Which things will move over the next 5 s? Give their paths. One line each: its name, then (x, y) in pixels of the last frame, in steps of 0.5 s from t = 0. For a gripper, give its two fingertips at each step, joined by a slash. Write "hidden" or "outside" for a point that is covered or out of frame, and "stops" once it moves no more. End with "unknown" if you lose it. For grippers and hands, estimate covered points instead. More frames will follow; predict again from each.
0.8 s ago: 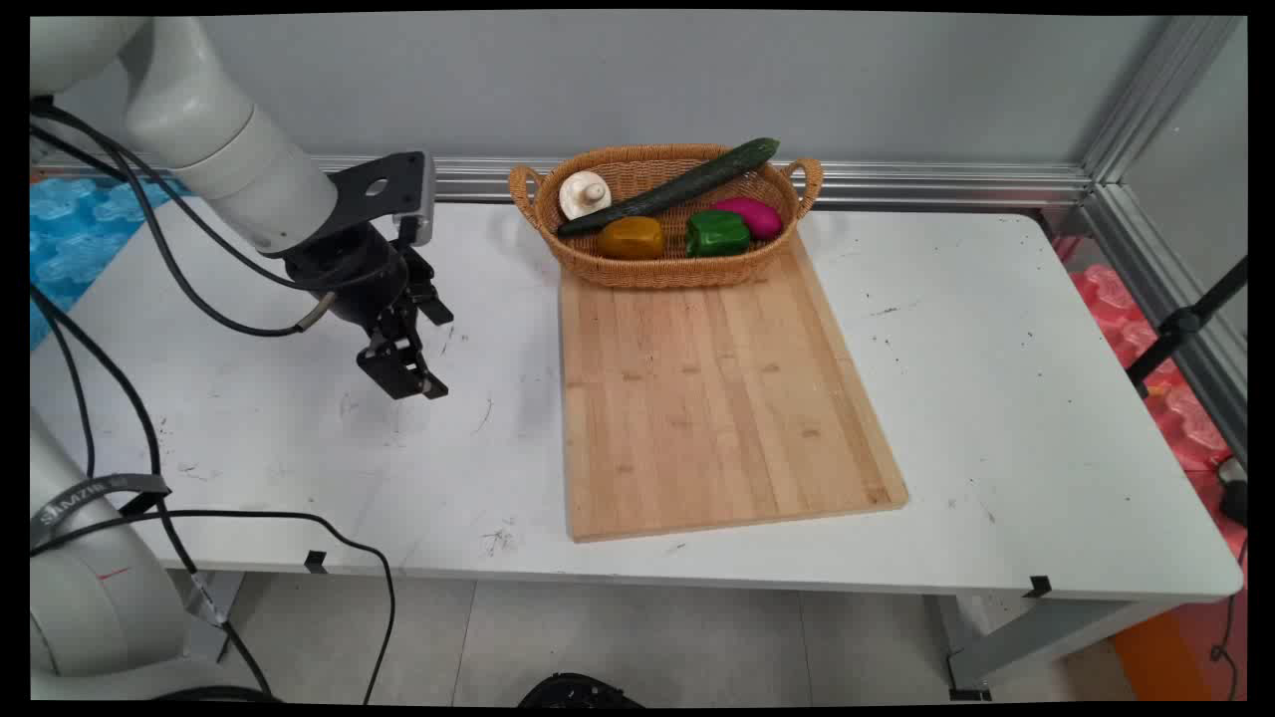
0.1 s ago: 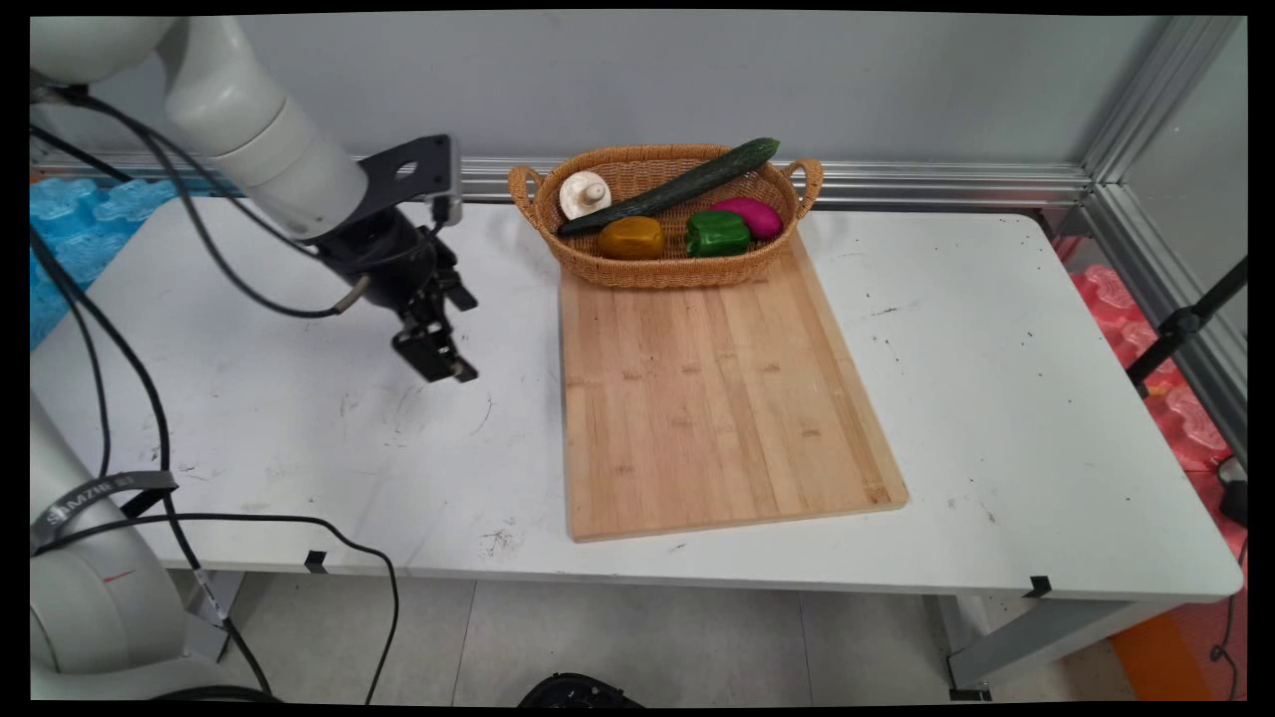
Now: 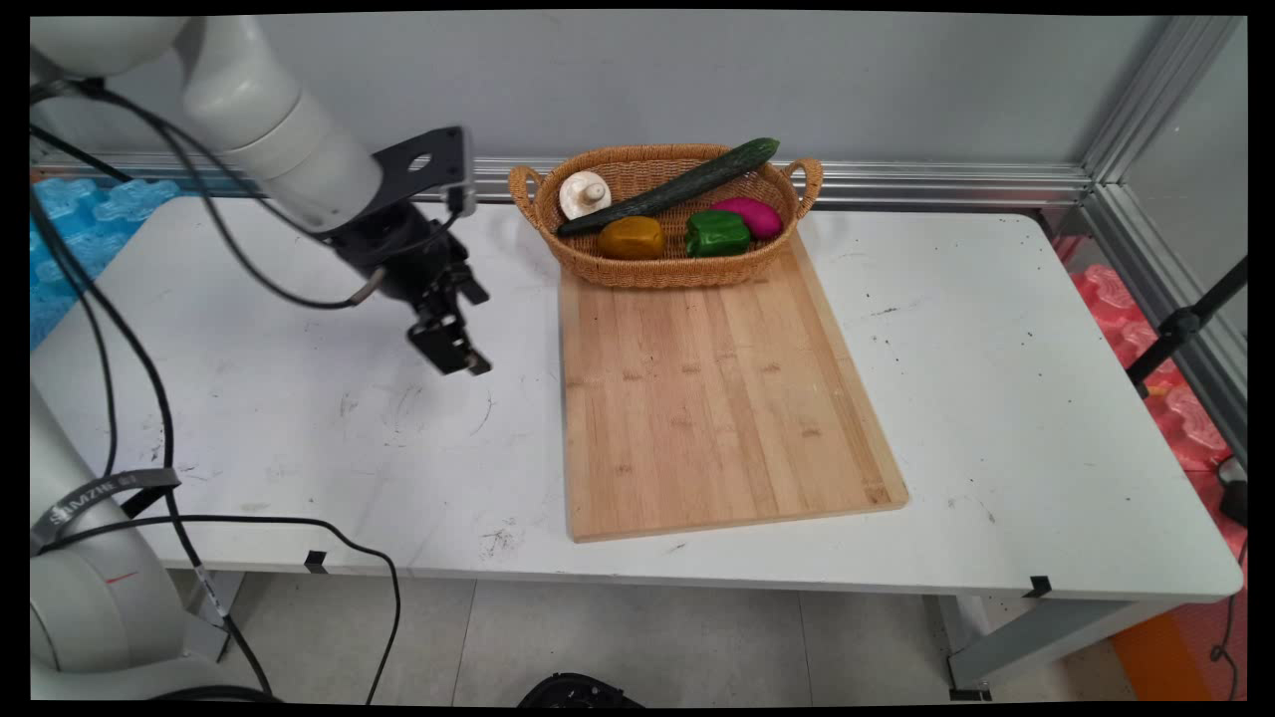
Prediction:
yellow bell pepper: (632, 239) (632, 239) (632, 239) (632, 239) (632, 239) (632, 239) (632, 239) (636, 236) (669, 228) (715, 217) (753, 241)
black robot gripper: (484, 368)/(484, 299) (562, 303)/(559, 236) (615, 252)/(611, 188) (633, 232)/(629, 171) (637, 239)/(634, 181) (647, 248)/(643, 196) (647, 254)/(643, 209) (652, 252)/(648, 215) (686, 244)/(681, 210) (734, 233)/(727, 199) (774, 258)/(765, 222)

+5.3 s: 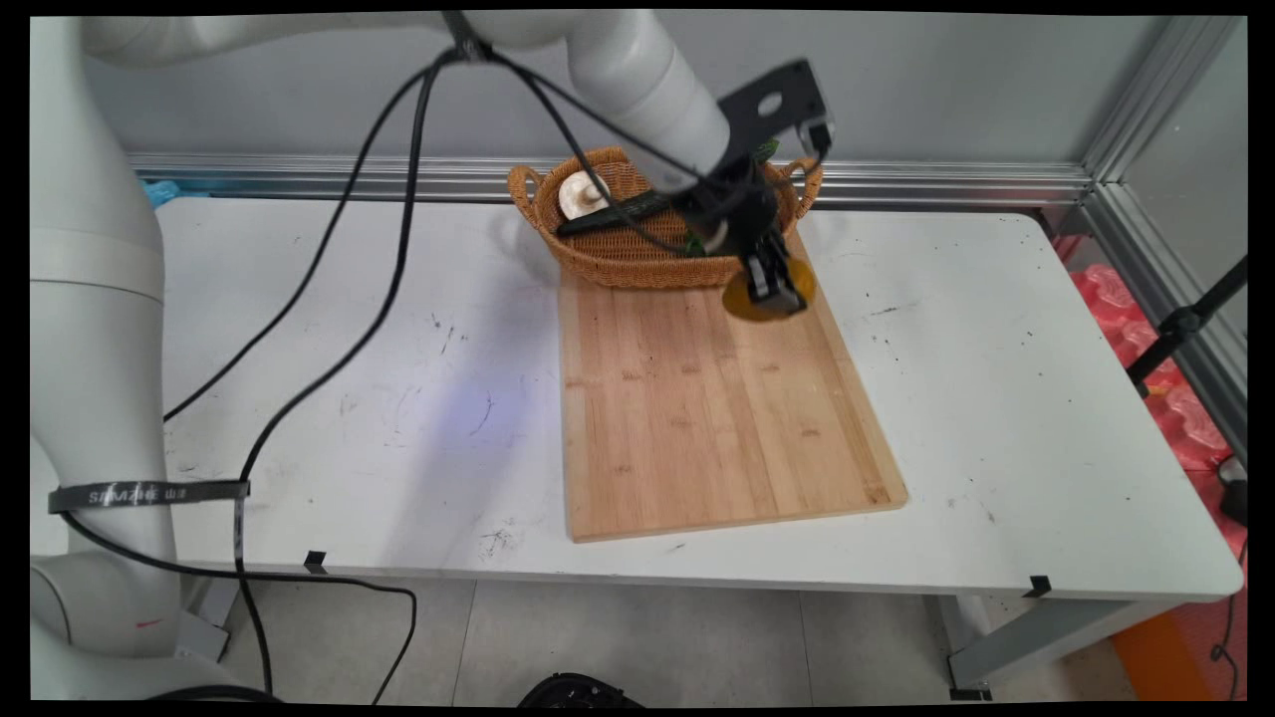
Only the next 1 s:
yellow bell pepper: (769, 291) (783, 363) (797, 408)
black robot gripper: (793, 309)/(781, 271) (805, 384)/(795, 343) (818, 431)/(809, 389)

